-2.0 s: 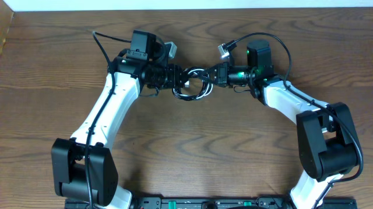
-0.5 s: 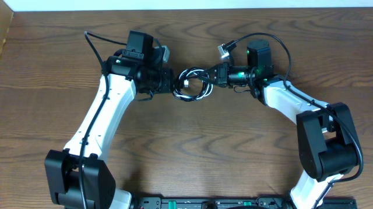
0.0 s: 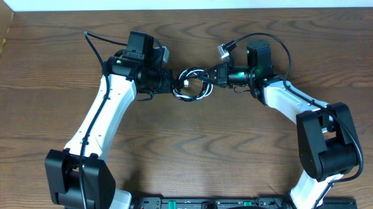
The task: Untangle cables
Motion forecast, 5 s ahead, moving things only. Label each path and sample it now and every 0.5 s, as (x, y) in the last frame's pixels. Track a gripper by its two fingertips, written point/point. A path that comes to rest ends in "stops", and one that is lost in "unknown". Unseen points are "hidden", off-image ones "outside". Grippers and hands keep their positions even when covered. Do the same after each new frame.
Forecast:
robot's left gripper: (169, 85)/(177, 85) (170, 88)/(176, 88) (175, 89)/(177, 89) (190, 90)/(191, 90) (193, 89)/(194, 89) (191, 90)/(202, 91) (182, 85)/(195, 85) (186, 84)/(187, 84) (197, 92)/(200, 92) (186, 84)/(200, 84) (173, 87)/(174, 87)

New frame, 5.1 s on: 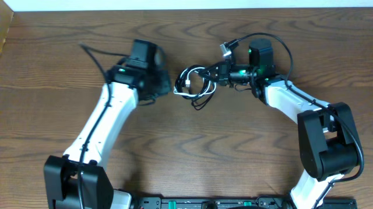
robot's left gripper: (160, 88)/(165, 87) (141, 90)/(152, 83) (155, 87)/(157, 86) (177, 93)/(178, 92) (178, 88)/(180, 87) (184, 88)/(187, 86) (183, 92)/(188, 89) (185, 90)/(186, 90) (177, 91)/(179, 90) (172, 86)/(178, 82) (173, 84)/(179, 80)

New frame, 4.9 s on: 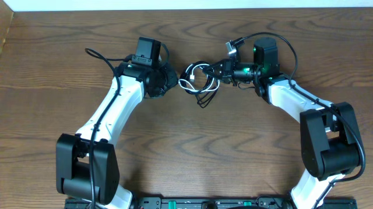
robot's left gripper: (172, 84)/(178, 80) (180, 88)/(184, 86) (179, 94)/(184, 91) (182, 96)/(187, 92) (184, 99)/(189, 93) (186, 101)/(186, 100) (186, 100)/(186, 99) (182, 92)/(183, 92) (179, 85)/(180, 84) (177, 92)/(183, 87) (179, 95)/(185, 90)

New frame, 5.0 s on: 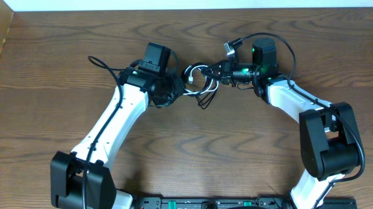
robot's left gripper: (179, 95)/(185, 90) (182, 100)/(187, 96) (182, 97)/(186, 94) (182, 92)/(185, 88) (178, 88)/(184, 83) (175, 77)/(181, 72) (177, 74)/(183, 69) (178, 84)/(183, 81) (178, 86)/(179, 86) (174, 102)/(181, 99) (168, 109)/(181, 104)

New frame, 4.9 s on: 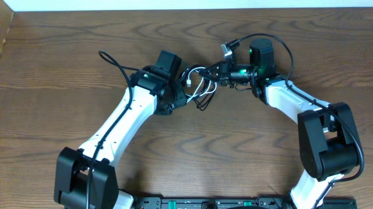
black cable: (196, 87) (194, 88) (193, 90) (193, 91) (194, 92) (193, 91) (191, 90) stops
white cable: (198, 85) (195, 88) (191, 89) (190, 91) (190, 93) (191, 92) stops
robot's left gripper: (171, 106)/(182, 102) (159, 107)/(173, 103) (158, 104)/(163, 101) (168, 107)/(172, 106) (161, 115)/(167, 114) (171, 106)/(172, 105) (168, 73)/(169, 73) (163, 82)/(172, 77) (159, 87)/(172, 82) (169, 89)/(181, 88) (177, 91)/(178, 90)
robot's right gripper: (201, 74)/(201, 74) (200, 75)/(200, 75) (199, 76)/(199, 76) (200, 74)/(200, 74) (199, 76)/(199, 76) (201, 74)/(201, 74) (202, 72)/(202, 72) (194, 77)/(194, 77) stops

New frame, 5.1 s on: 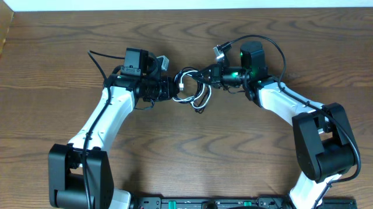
black cable: (191, 89) (186, 86) (184, 82) (185, 83) (186, 84) (193, 90) (196, 87) (198, 87) (201, 93) (204, 99) (205, 102)
white cable: (192, 90) (190, 89) (188, 86) (188, 86) (189, 86) (195, 91) (196, 87) (196, 82) (197, 88) (198, 93) (200, 96)
robot's left gripper: (177, 90)/(178, 90) (171, 87)/(172, 87) (169, 83)/(170, 83) (171, 83)/(172, 83) (173, 83)/(174, 83) (180, 82)/(181, 82) (186, 75)/(187, 75) (188, 78)/(189, 78) (182, 78)/(194, 82) (175, 75)/(188, 78) (179, 93)/(191, 94)
robot's right gripper: (193, 77)/(193, 77) (199, 70)/(204, 75) (202, 81)/(208, 85) (197, 88)/(199, 88) (200, 87)/(200, 87) (204, 96)/(204, 96) (201, 95)/(201, 95) (200, 89)/(200, 89) (200, 92)/(200, 92) (200, 95)/(200, 95) (206, 102)/(206, 102)

